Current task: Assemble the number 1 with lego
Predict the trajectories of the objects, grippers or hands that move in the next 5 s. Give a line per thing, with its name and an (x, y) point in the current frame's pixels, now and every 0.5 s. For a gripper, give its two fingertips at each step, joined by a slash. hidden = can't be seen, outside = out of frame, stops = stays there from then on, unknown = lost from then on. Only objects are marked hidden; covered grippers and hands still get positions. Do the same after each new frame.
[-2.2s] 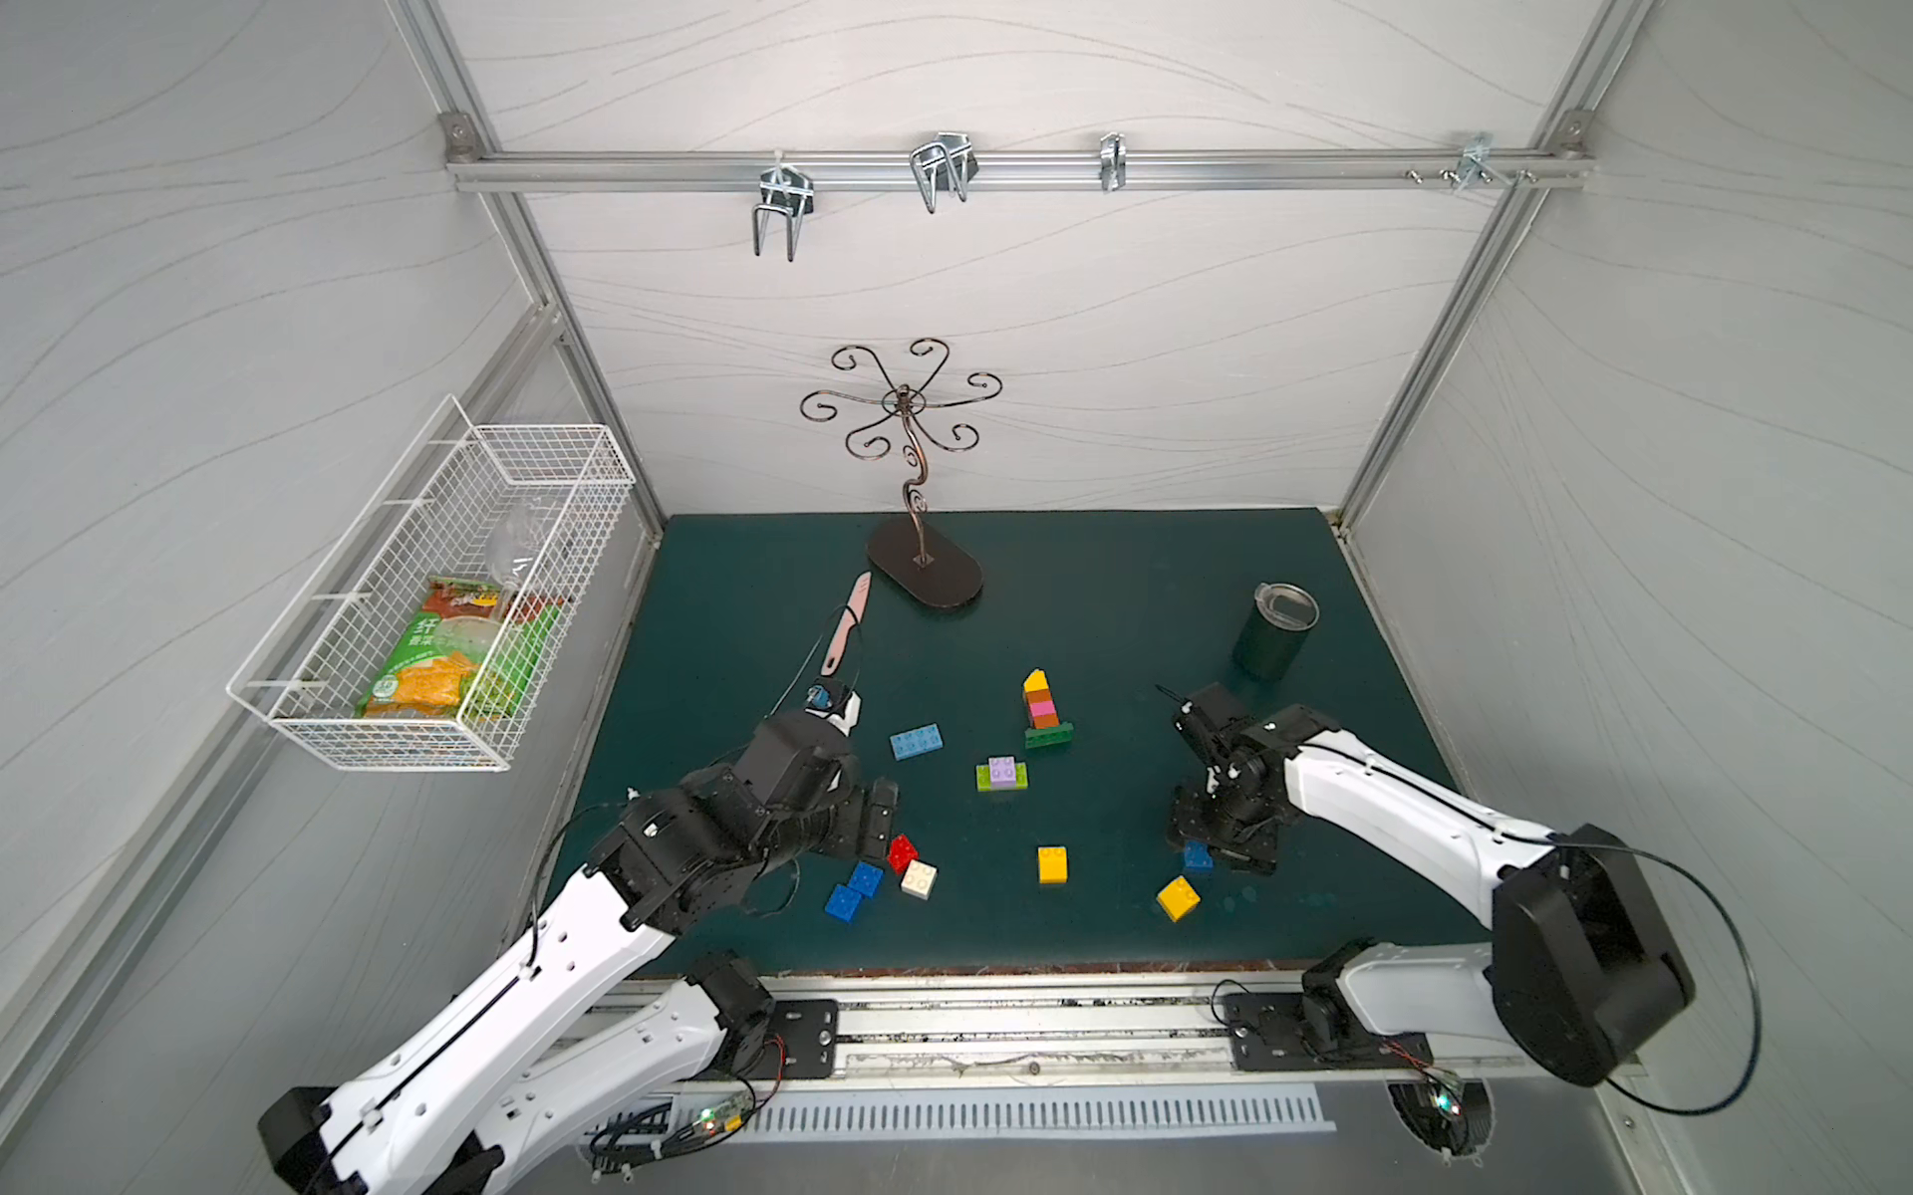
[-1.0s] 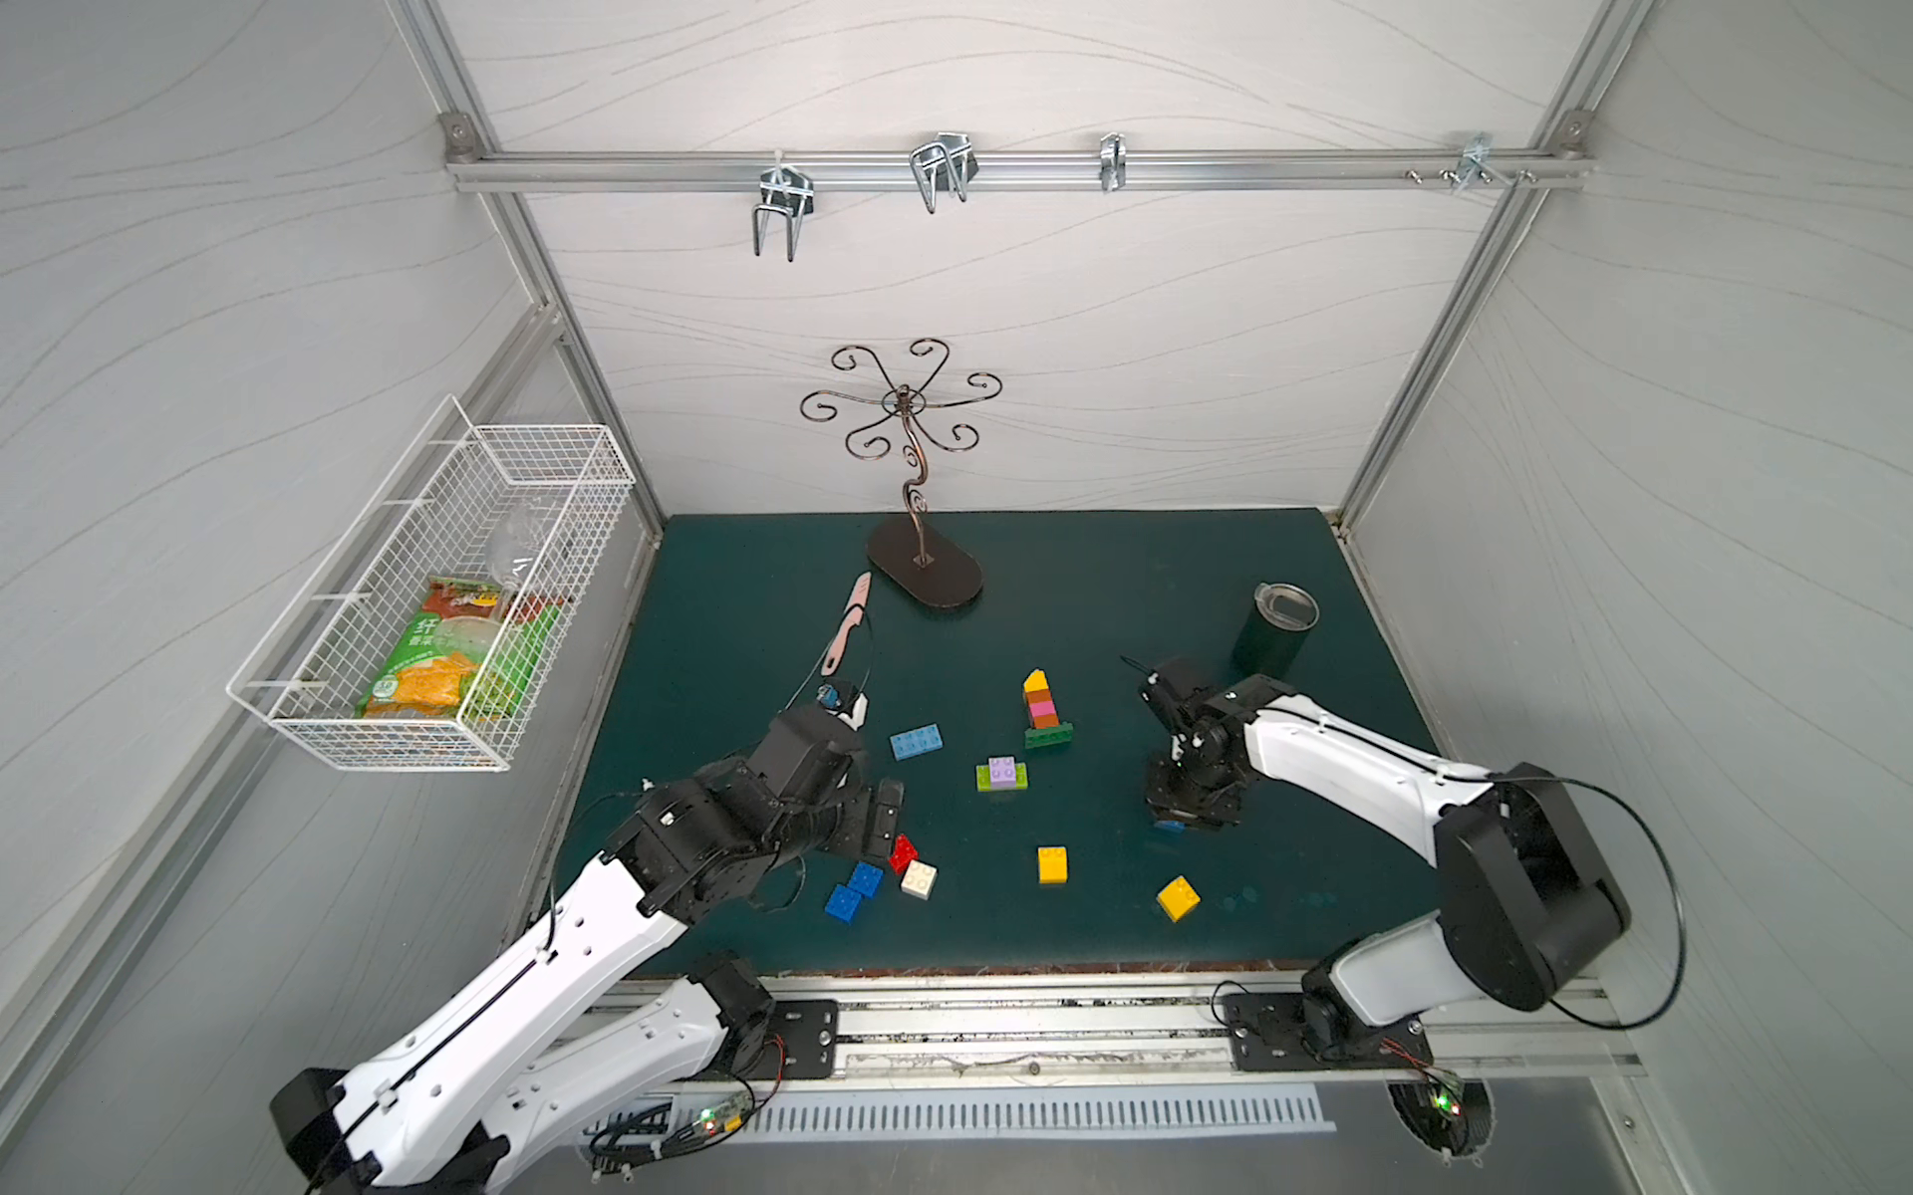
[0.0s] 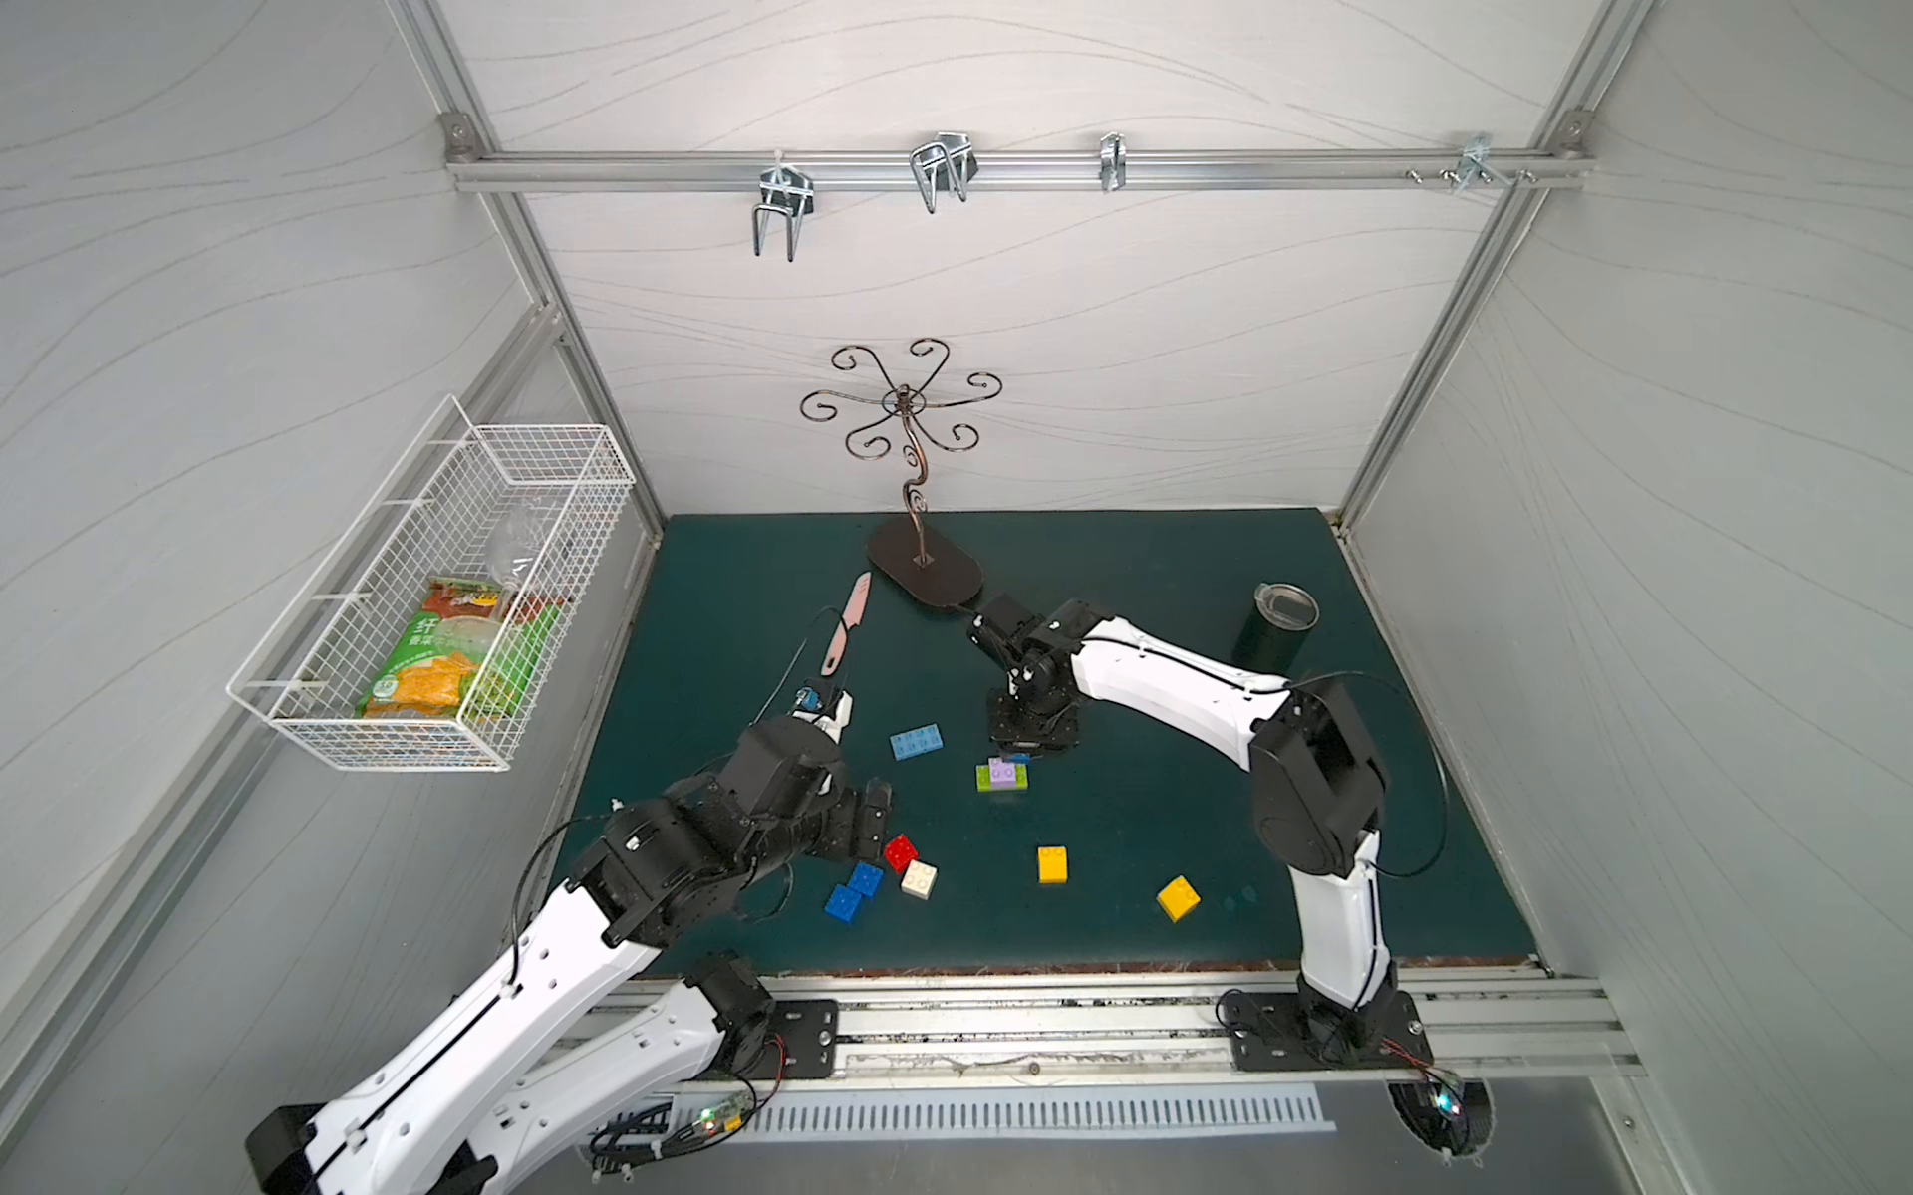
left gripper: (888, 789)/(873, 857) (883, 786)/(870, 855) (881, 786)/(870, 854) (878, 786)/(868, 854) (877, 786)/(867, 854) (883, 786)/(870, 855) (887, 799)/(870, 864) (884, 850)/(855, 897) (881, 901)/(840, 930) (881, 919)/(834, 937) (888, 887)/(840, 905)
right gripper: (998, 747)/(1031, 750) (991, 757)/(1024, 760) (989, 759)/(1022, 762) (988, 759)/(1020, 762) (984, 759)/(1022, 761) (975, 755)/(1034, 755) (986, 740)/(1052, 744) (1029, 748)/(1082, 760) (1071, 757)/(1112, 776) (1095, 764)/(1129, 787) (1091, 768)/(1127, 792)

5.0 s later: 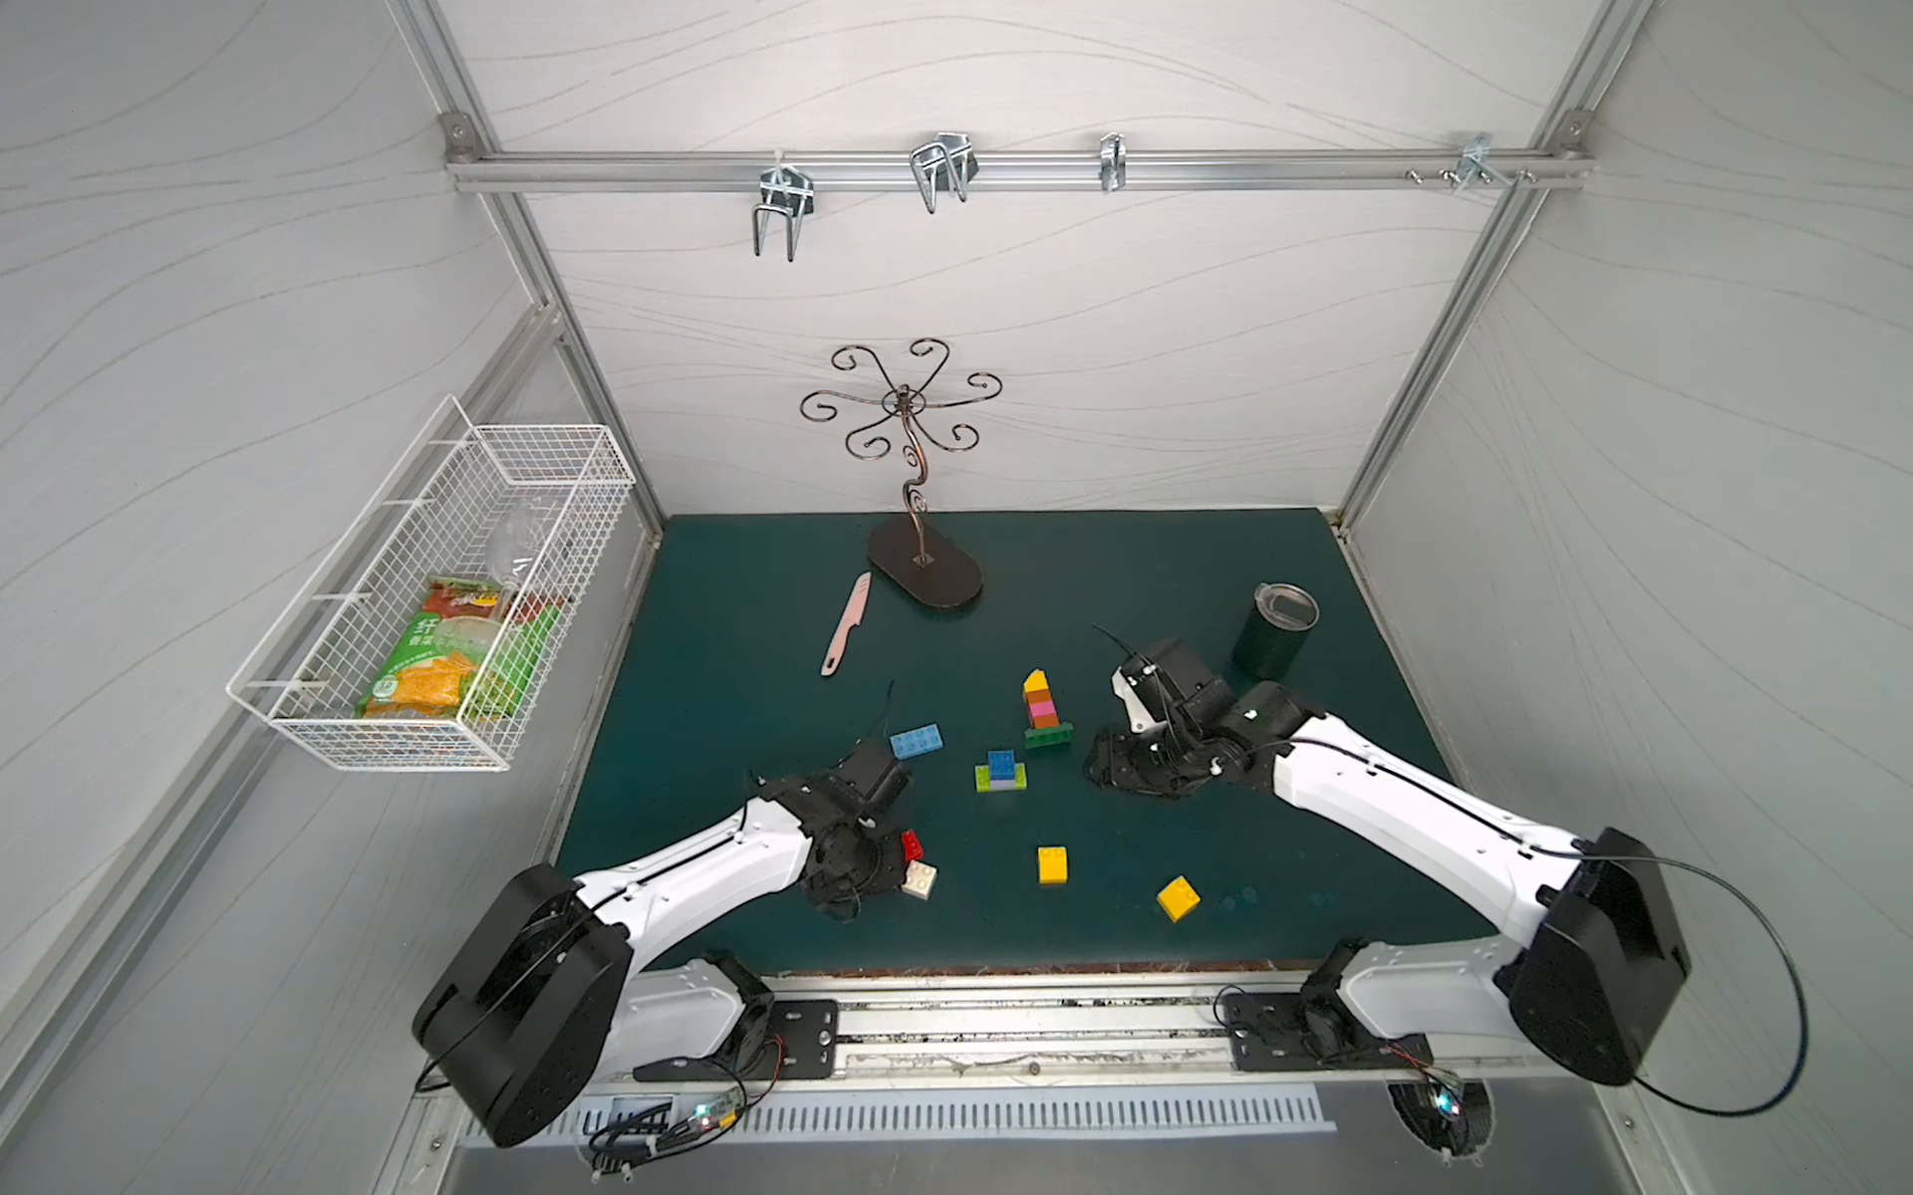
red square lego brick: (906, 848) (930, 842) (931, 844) (933, 845) hidden hidden hidden hidden (1001, 759) stops
left gripper: (888, 887)/(840, 905) (903, 842)/(849, 854) (934, 842)/(877, 853) (953, 847)/(894, 854) (955, 854)/(898, 857) (954, 854)/(909, 857) (948, 851)/(918, 854) (985, 795)/(955, 798) (1013, 762)/(983, 765) stops
right gripper: (1091, 768)/(1127, 792) (1094, 768)/(1127, 792) (1096, 762)/(1121, 790) (1099, 760)/(1120, 791) (1103, 763)/(1123, 796) (1106, 765)/(1122, 799) (1112, 765)/(1124, 801) (1144, 755)/(1144, 801) stops

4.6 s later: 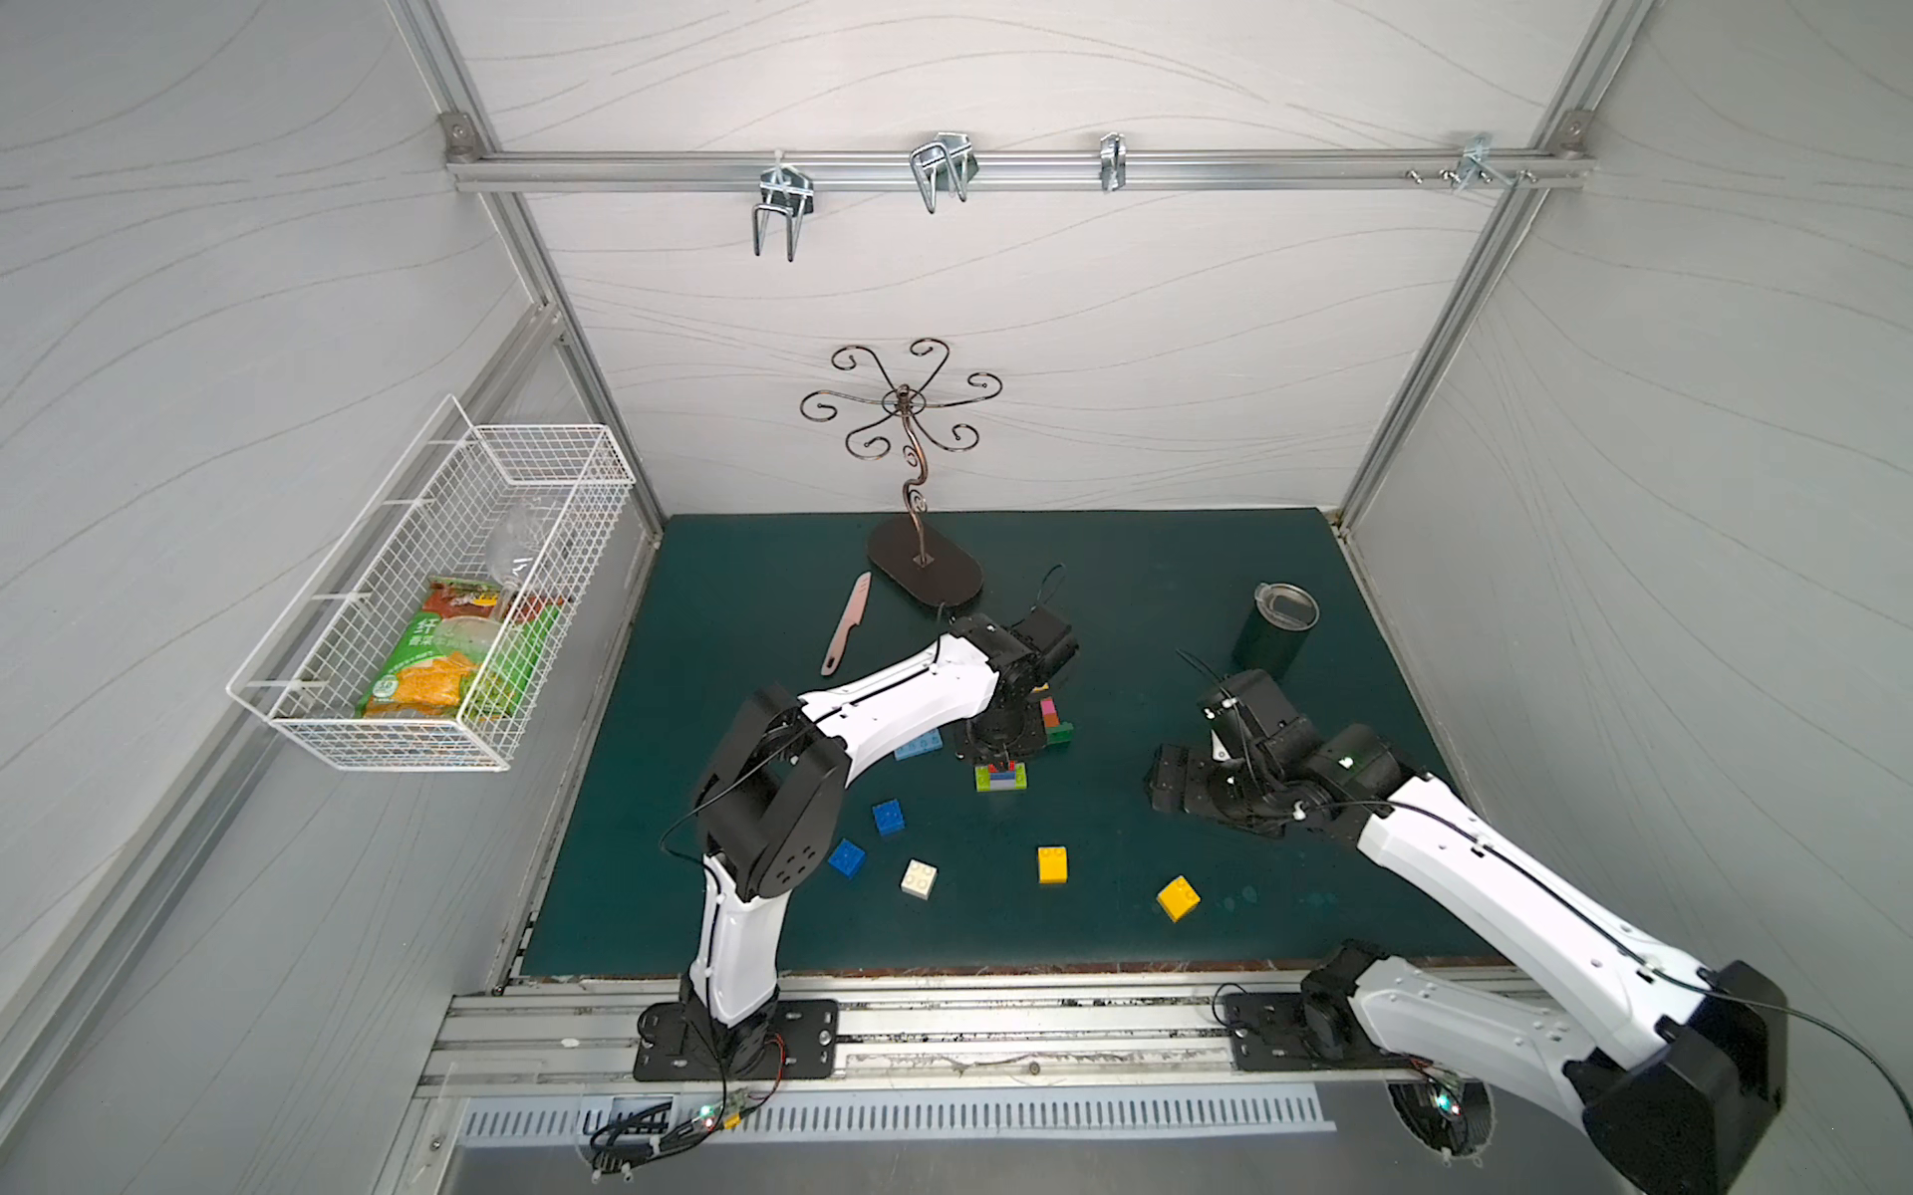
left gripper: (1016, 762)/(986, 765) (1016, 759)/(986, 762) (1016, 759)/(986, 762) (1018, 759)/(985, 762) (1028, 759)/(977, 762) (991, 712)/(972, 752) (916, 705)/(917, 772) (862, 763)/(856, 835) (833, 782)/(826, 859) stops
right gripper: (1157, 753)/(1154, 807) (1157, 750)/(1151, 804) (1154, 750)/(1148, 804) (1154, 750)/(1148, 804) (1154, 750)/(1151, 804) (1115, 806)/(1128, 850) (1064, 844)/(1088, 884) (1032, 849)/(1060, 880) (1021, 860)/(1054, 894) (1022, 875)/(1060, 914) (1020, 854)/(1056, 893)

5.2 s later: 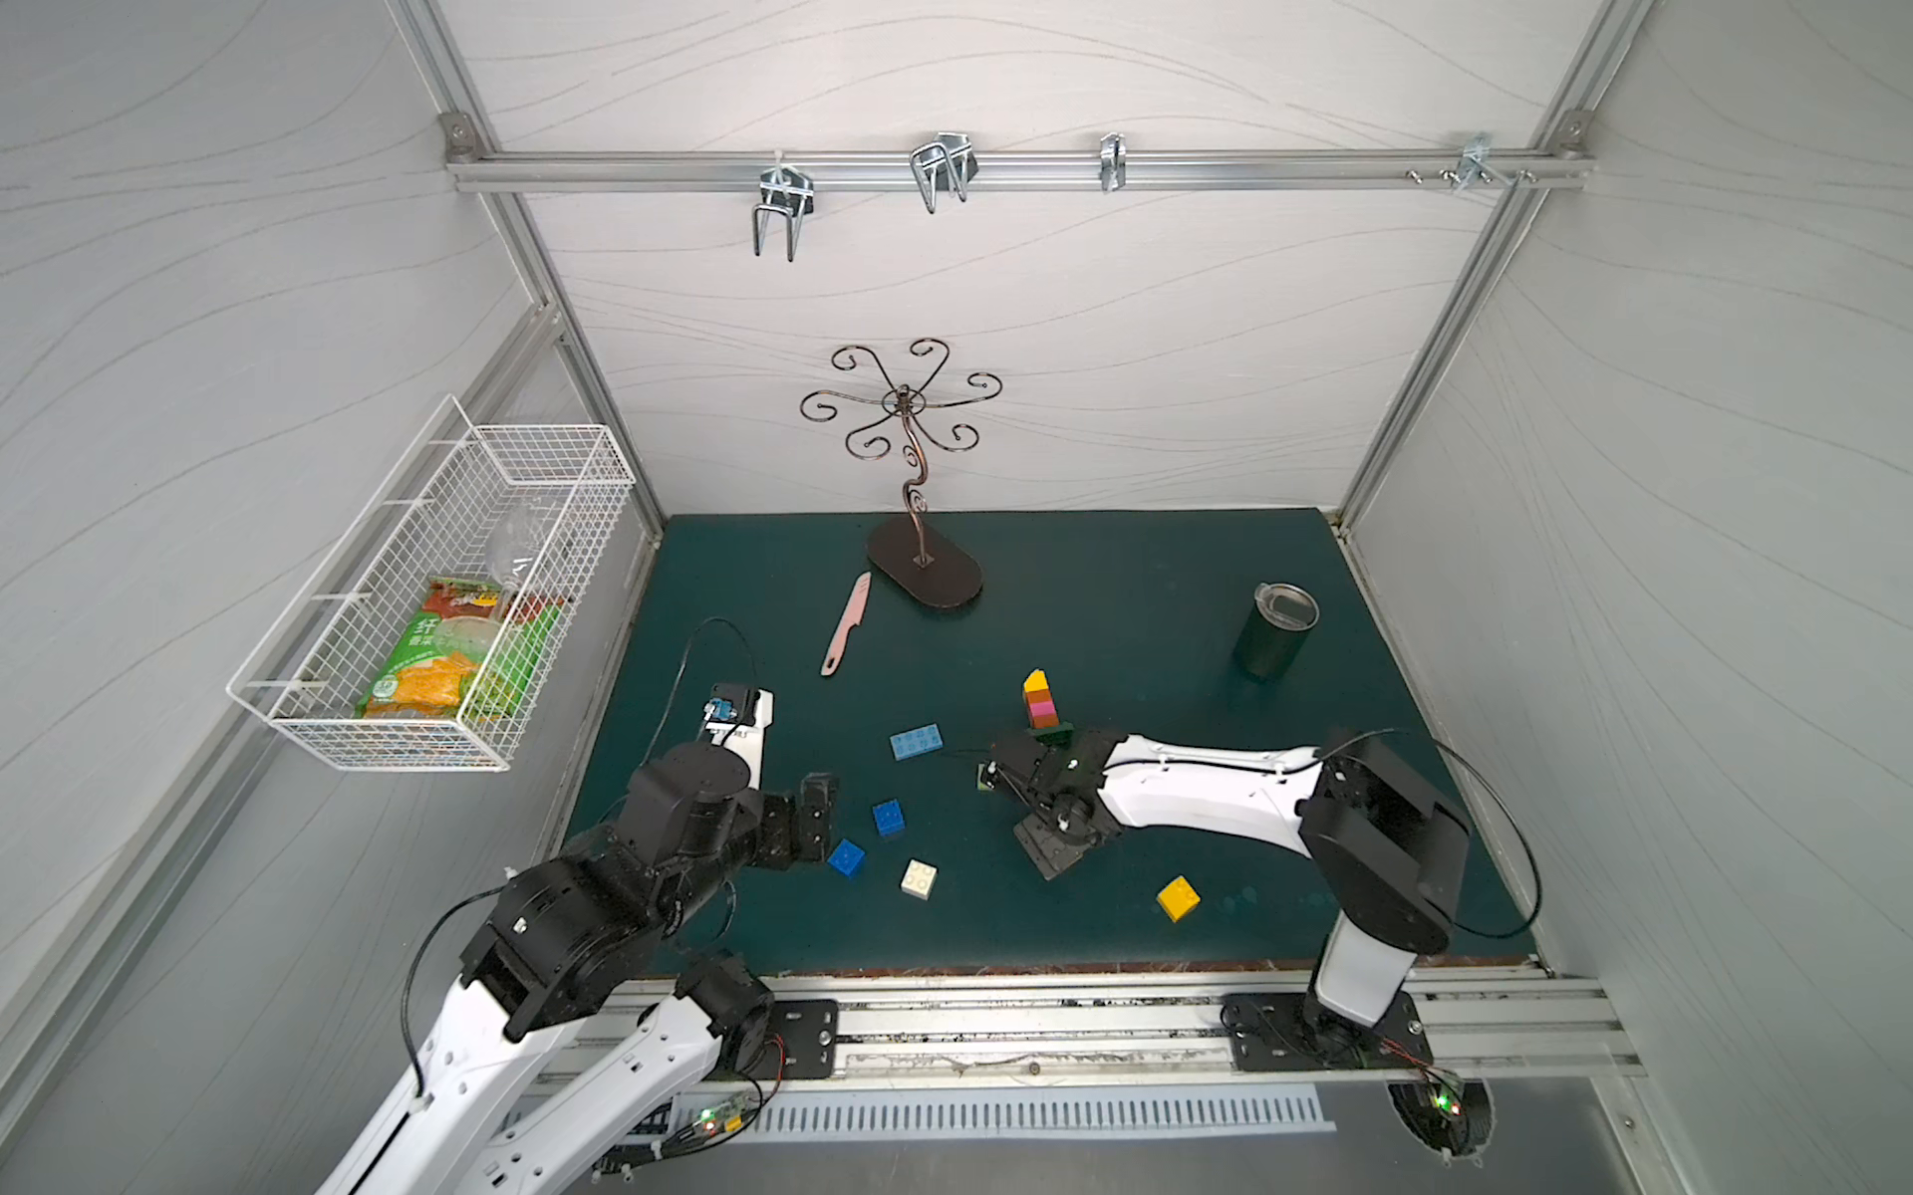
yellow square lego brick: hidden (1079, 845) (1079, 845) (1079, 845) (1080, 845) (1078, 838) (1058, 803) (1037, 768) (1022, 748) (1013, 750) (1004, 753)
right gripper: (1019, 836)/(1052, 875) (1061, 836)/(1103, 836) (1061, 841)/(1103, 841) (1061, 842)/(1102, 841) (1062, 842)/(1099, 839) (1060, 835)/(1093, 833) (1040, 799)/(1074, 799) (1020, 763)/(1055, 764) (1004, 742)/(1040, 745) (997, 744)/(1031, 747) (989, 747)/(1022, 750)

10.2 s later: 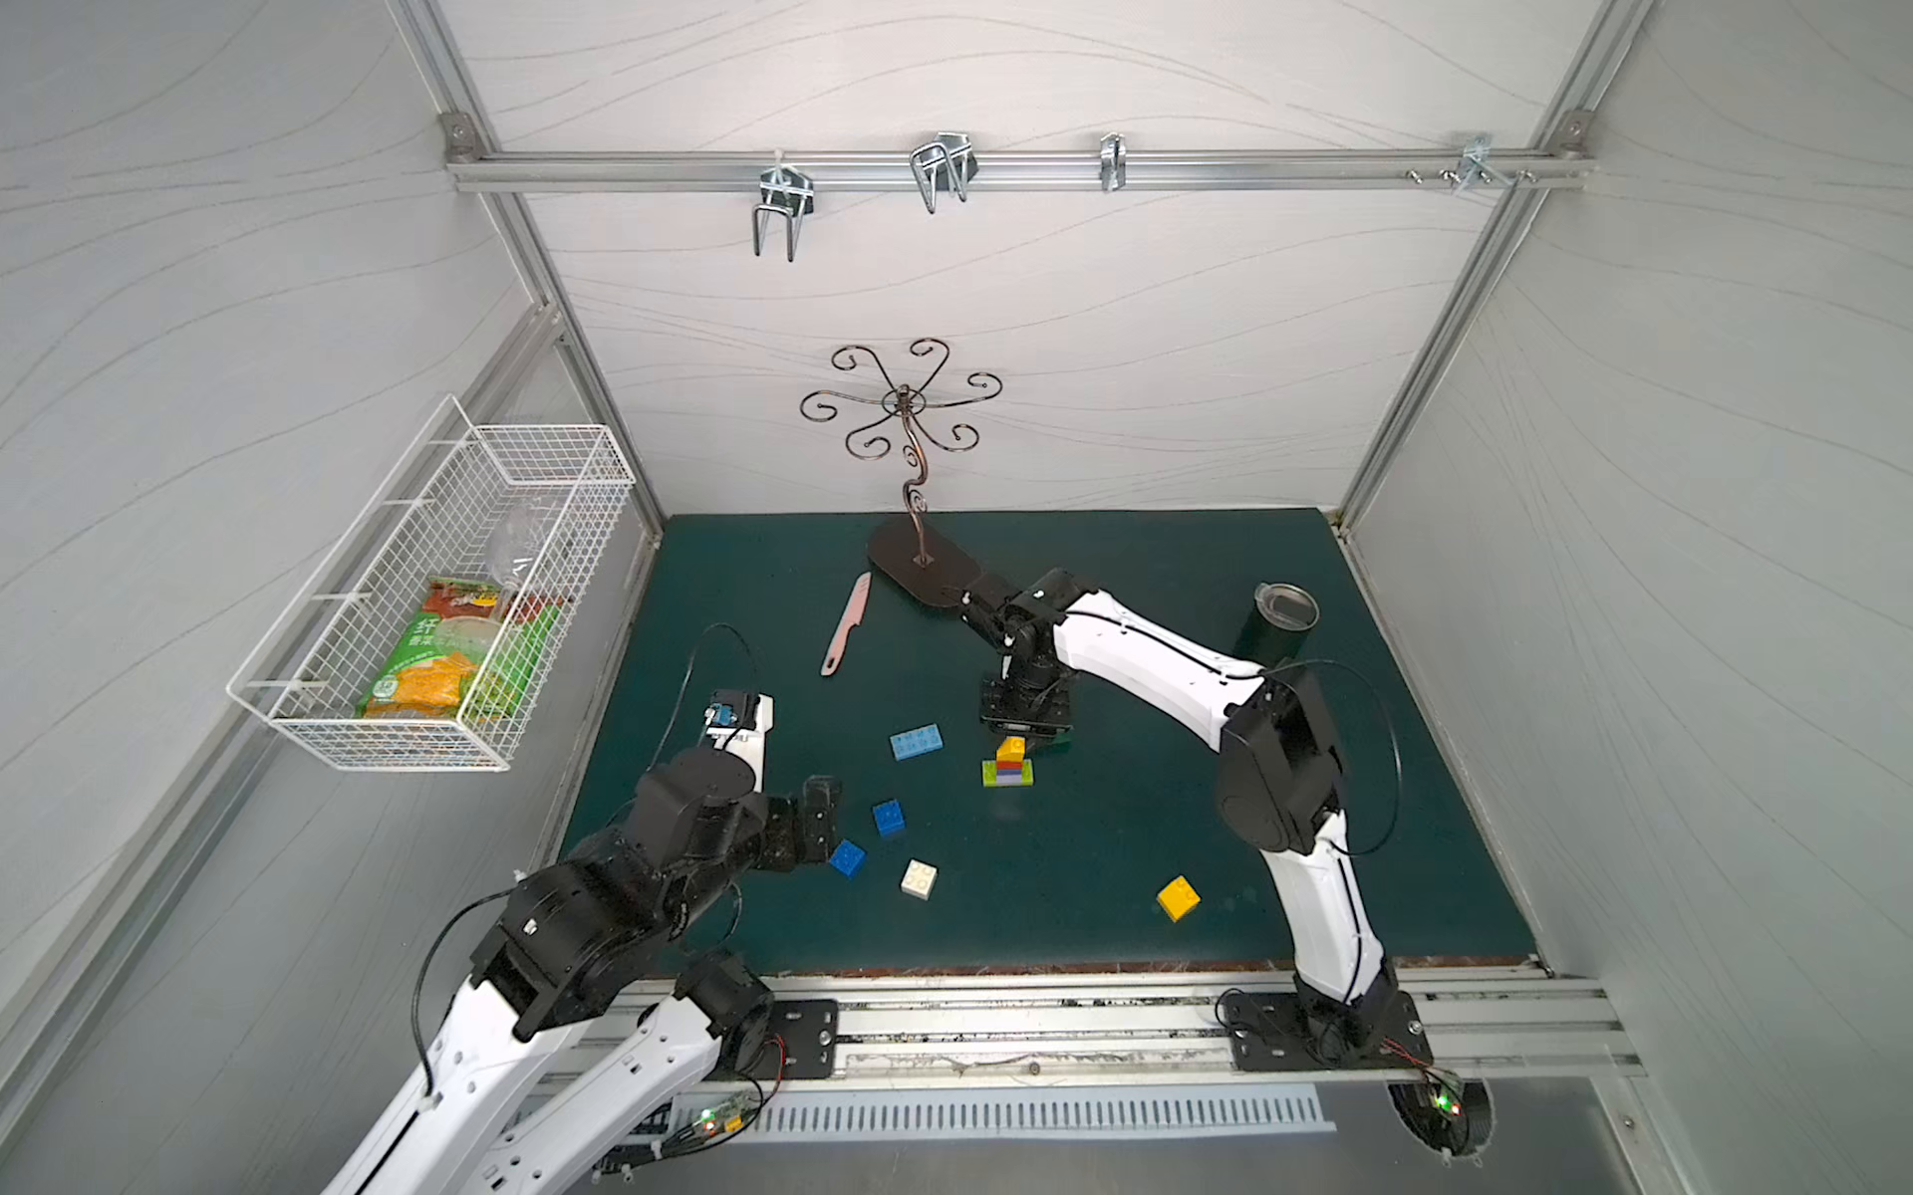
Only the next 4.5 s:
yellow square lego brick: (1013, 747) (1013, 747) (1013, 744) (1013, 744) (1013, 744) (1012, 743) (1011, 741) (1035, 816) (1045, 865) (1040, 863)
right gripper: (998, 738)/(1031, 741) (998, 736)/(1031, 737) (998, 732)/(1031, 732) (998, 730)/(1031, 730) (998, 729)/(1031, 729) (998, 728)/(1031, 729) (998, 726)/(1031, 729) (1020, 805)/(1055, 804) (1029, 857)/(1063, 854) (1018, 857)/(1063, 856)

